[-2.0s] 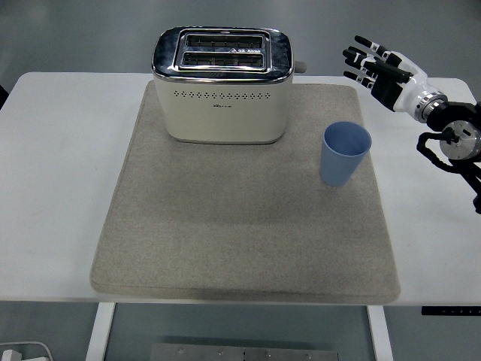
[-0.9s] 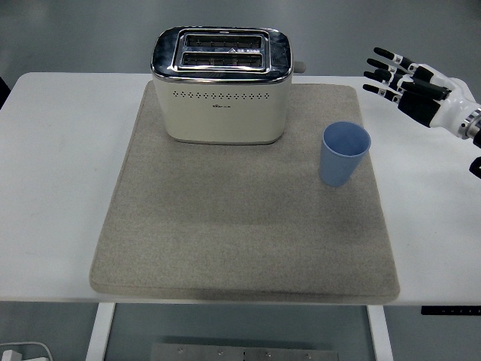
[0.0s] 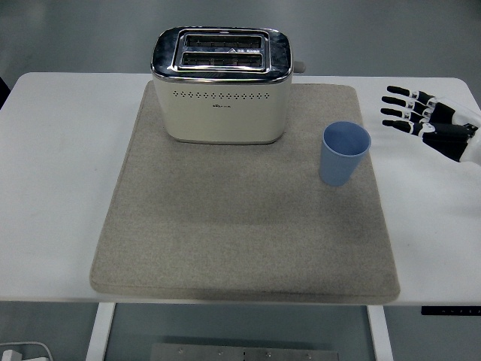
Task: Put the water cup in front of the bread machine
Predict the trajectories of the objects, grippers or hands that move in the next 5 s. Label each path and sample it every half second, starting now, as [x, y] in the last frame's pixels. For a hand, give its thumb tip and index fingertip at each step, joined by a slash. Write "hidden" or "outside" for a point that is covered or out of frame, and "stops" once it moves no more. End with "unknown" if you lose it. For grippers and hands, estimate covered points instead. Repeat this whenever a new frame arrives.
blue plastic cup: [344, 153] [344, 153] [344, 153] [344, 153] [344, 153] [337, 155] [334, 156] [329, 157] [324, 157] [321, 153] [295, 151]
black and white robot hand: [392, 124]/[388, 88] [397, 134]/[394, 95] [381, 147]/[381, 109] [361, 157]/[364, 118] [348, 164]/[353, 124] [337, 165]/[342, 125] [332, 164]/[336, 124] [322, 164]/[327, 124] [315, 162]/[319, 123] [312, 155]/[316, 118] [286, 154]/[290, 117]

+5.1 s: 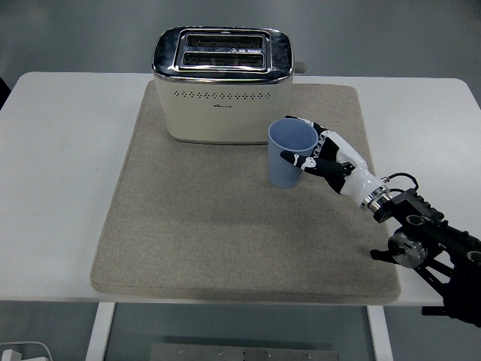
blue plastic cup: [290, 151] [275, 142] [248, 140] [222, 142] [224, 144] [228, 149] [229, 154] [227, 155] [223, 158] [226, 159] [226, 159]
black and white robot hand: [281, 153]/[286, 117] [265, 144]/[269, 106] [237, 143]/[242, 104] [210, 146]/[215, 107] [212, 148]/[217, 110] [216, 153]/[222, 115] [215, 158]/[223, 118] [211, 157]/[222, 114] [207, 159]/[217, 115] [210, 158]/[219, 114] [219, 156]/[228, 113]

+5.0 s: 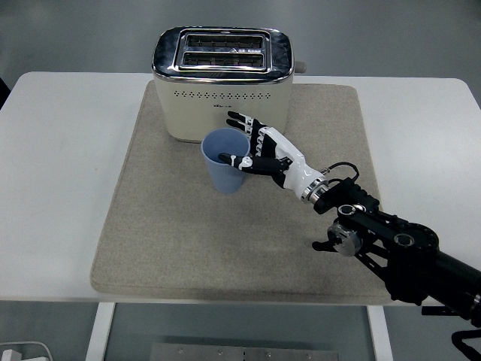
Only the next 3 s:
black and white robot hand: [219, 156]/[228, 113] [227, 154]/[236, 111] [245, 146]/[252, 105] [281, 129]/[289, 90] [318, 103]/[329, 69] [325, 86]/[337, 61] [312, 73]/[324, 50]

